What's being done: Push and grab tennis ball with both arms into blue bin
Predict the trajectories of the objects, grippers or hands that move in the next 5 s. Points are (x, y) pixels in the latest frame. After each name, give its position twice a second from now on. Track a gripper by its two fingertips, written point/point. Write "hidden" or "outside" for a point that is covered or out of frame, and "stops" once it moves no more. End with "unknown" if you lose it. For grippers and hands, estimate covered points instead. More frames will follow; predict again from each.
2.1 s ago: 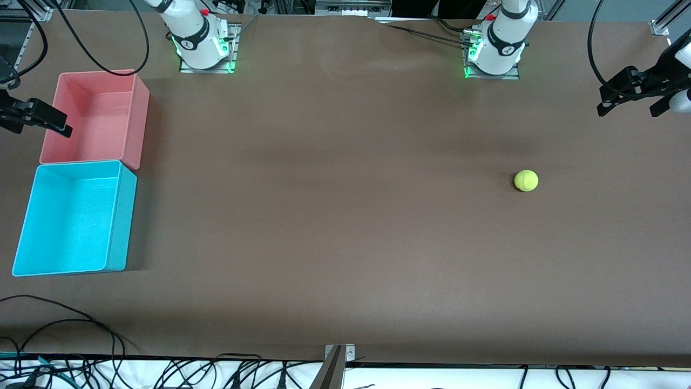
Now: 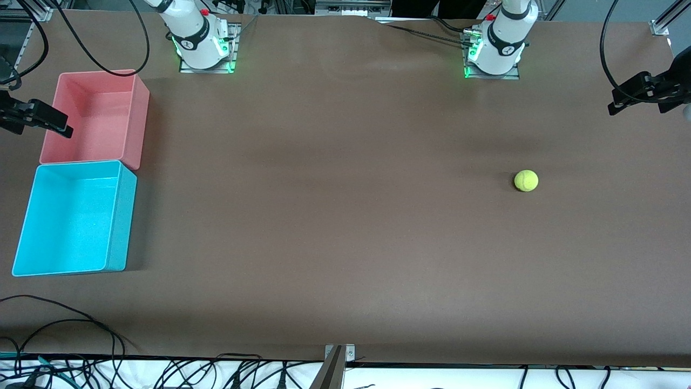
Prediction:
robot's left gripper: (612, 110)/(658, 108) (612, 110)/(658, 108) (612, 110)/(658, 108) (612, 110)/(658, 108) (612, 110)/(658, 108) (611, 110)/(657, 108) (603, 113)/(648, 112) (587, 128)/(628, 127) (572, 153)/(609, 151) (557, 165)/(591, 163) (543, 169)/(574, 167)

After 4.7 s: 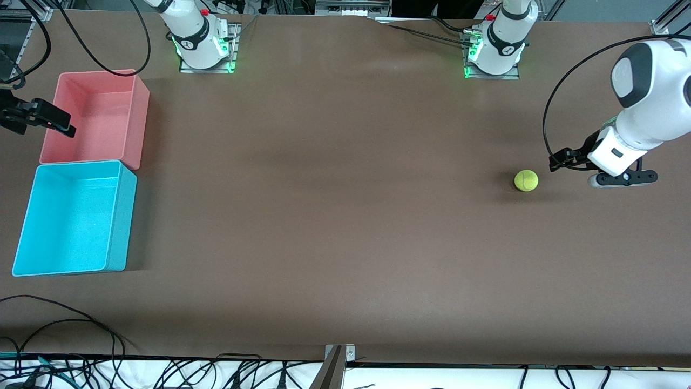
yellow tennis ball: (526, 180) (526, 180) (526, 180) (526, 180) (526, 180) (526, 180) (526, 180) (526, 180) (526, 180) (500, 183) (433, 189)
robot's left gripper: (552, 167)/(585, 166) (539, 169)/(570, 167) (533, 172)/(562, 170) (531, 176)/(549, 175) (545, 175)/(545, 175) (550, 174)/(550, 174) (556, 180)/(556, 180) (551, 180)/(551, 180) (546, 181)/(546, 181) (520, 185)/(520, 185) (492, 187)/(492, 187)

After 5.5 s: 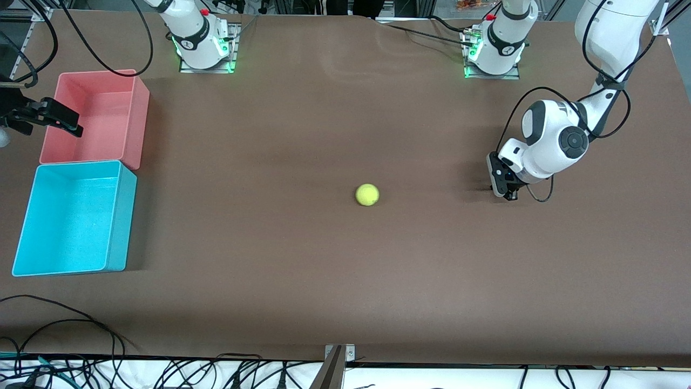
yellow tennis ball: (367, 194) (315, 200) (264, 205) (223, 210) (193, 215) (168, 219) (152, 221) (152, 221) (152, 220) (143, 216) (119, 207)
robot's left gripper: (494, 188)/(494, 188) (495, 188)/(495, 188) (496, 185)/(498, 193) (497, 176)/(504, 201) (521, 181)/(533, 207) (552, 167)/(569, 196) (564, 157)/(588, 187) (579, 134)/(615, 161) (594, 109)/(638, 127) (606, 88)/(656, 99) (600, 92)/(648, 96)
robot's right gripper: (32, 131)/(79, 133) (31, 130)/(78, 132) (54, 118)/(100, 118) (87, 119)/(130, 112) (129, 145)/(163, 136) (136, 166)/(169, 154) (140, 198)/(169, 183) (131, 219)/(158, 202) (136, 223)/(162, 205) (139, 223)/(157, 211) (132, 211)/(152, 200)

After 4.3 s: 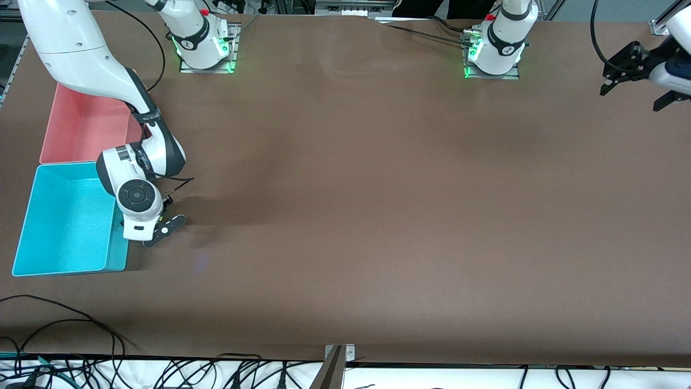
yellow tennis ball: (152, 219) (128, 211) (104, 202) (81, 194) (81, 196) (97, 198) (103, 195) stops
robot's left gripper: (604, 93)/(652, 107) (600, 89)/(649, 94) (601, 94)/(649, 97) (596, 91)/(642, 92) (595, 91)/(642, 92) (590, 89)/(636, 91) (586, 87)/(629, 90) (586, 90)/(628, 92) (576, 86)/(618, 90) stops
robot's right gripper: (137, 224)/(160, 208) (134, 217)/(153, 206) (118, 206)/(137, 193) (69, 198)/(86, 184) (73, 202)/(88, 188) (94, 203)/(107, 190) (97, 202)/(113, 186) (75, 196)/(94, 179) (11, 180)/(42, 165) outside/(21, 169) outside/(39, 154)

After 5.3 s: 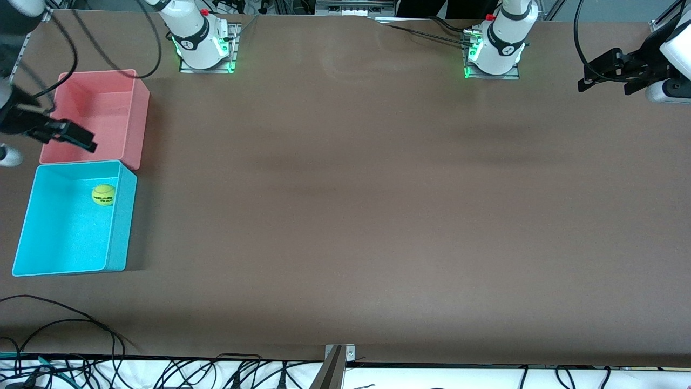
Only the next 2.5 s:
robot's right gripper: (49, 140)/(92, 148) (33, 106)/(76, 117) (25, 111)/(65, 123) (25, 117)/(64, 129) (4, 116)/(53, 118) (3, 116)/(53, 117)

